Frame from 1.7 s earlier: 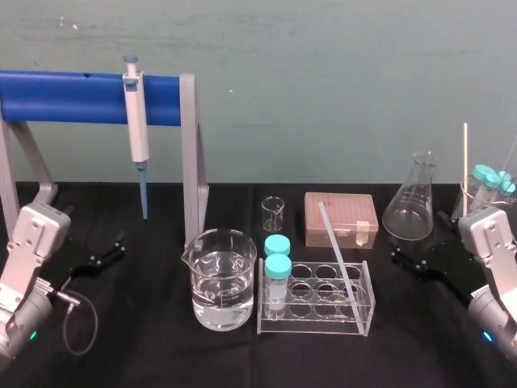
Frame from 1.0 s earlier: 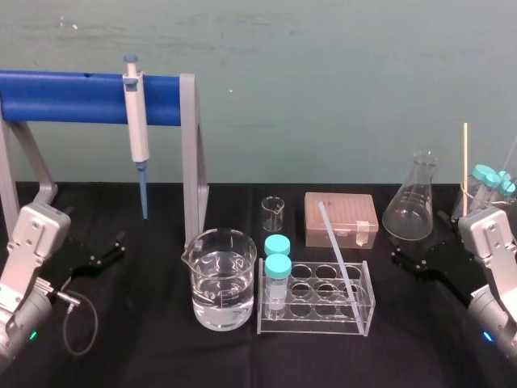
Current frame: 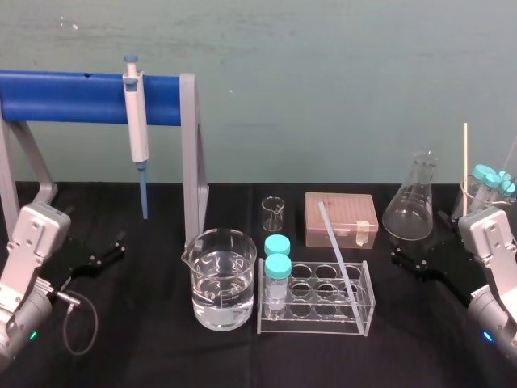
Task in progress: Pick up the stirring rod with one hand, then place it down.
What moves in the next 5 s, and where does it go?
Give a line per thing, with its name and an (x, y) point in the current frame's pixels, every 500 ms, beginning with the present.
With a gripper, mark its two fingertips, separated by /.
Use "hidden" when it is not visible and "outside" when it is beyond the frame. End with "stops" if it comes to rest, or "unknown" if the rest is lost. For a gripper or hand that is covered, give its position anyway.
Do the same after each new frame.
translucent white stirring rod: (341, 268) (341, 268) (341, 268) (341, 268) (341, 268) (341, 268) (341, 268) (341, 268) (342, 264) (345, 248) (352, 229)
robot's right gripper: (391, 238)/(435, 215) (391, 238)/(435, 215) (379, 213)/(421, 197) (336, 236)/(371, 213) (315, 243)/(350, 221) (307, 246)/(341, 224) (308, 246)/(339, 225) (316, 240)/(332, 229) (325, 236)/(328, 234) (329, 225)/(332, 223) (349, 207)/(352, 205)

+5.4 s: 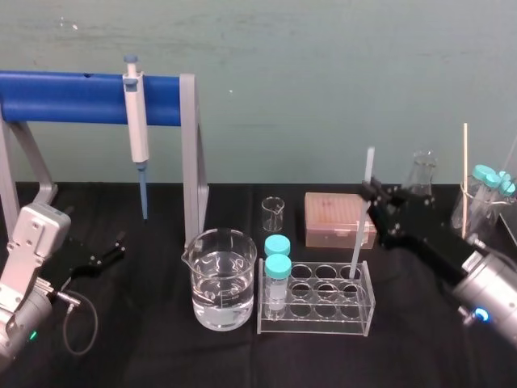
translucent white stirring rod: (362, 213) (375, 177) (378, 167) (377, 168) (377, 168) (375, 168) stops
robot's right gripper: (363, 180)/(366, 178) (381, 133)/(384, 131) (378, 134)/(382, 131) (378, 135)/(381, 133) (378, 134)/(381, 132) (376, 134)/(380, 132) (376, 135)/(379, 133) (375, 137)/(378, 135) stops

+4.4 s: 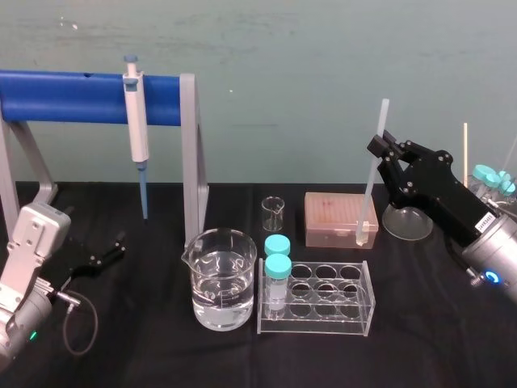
translucent white stirring rod: (372, 171) (372, 171) (372, 171) (372, 171) (372, 171) (370, 179) (369, 200) (367, 218) (361, 232) (354, 248) (351, 257)
robot's right gripper: (373, 138)/(376, 136) (372, 139)/(376, 136) (373, 139)/(376, 137) (373, 141)/(376, 138) (372, 140)/(375, 138) (369, 145)/(372, 142) (369, 171)/(371, 168) (366, 192)/(368, 189) (356, 204)/(359, 202) (348, 221)/(351, 219) (345, 232)/(347, 230)

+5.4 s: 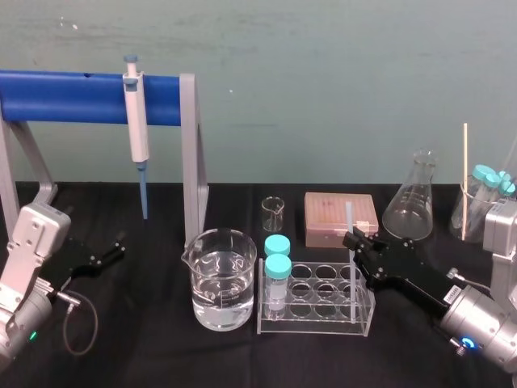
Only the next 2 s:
translucent white stirring rod: (351, 263) (345, 264) (335, 272) stops
robot's right gripper: (345, 235)/(348, 233) (339, 236)/(350, 227) (330, 242)/(356, 221) (361, 208)/(401, 191) (395, 232)/(438, 226)

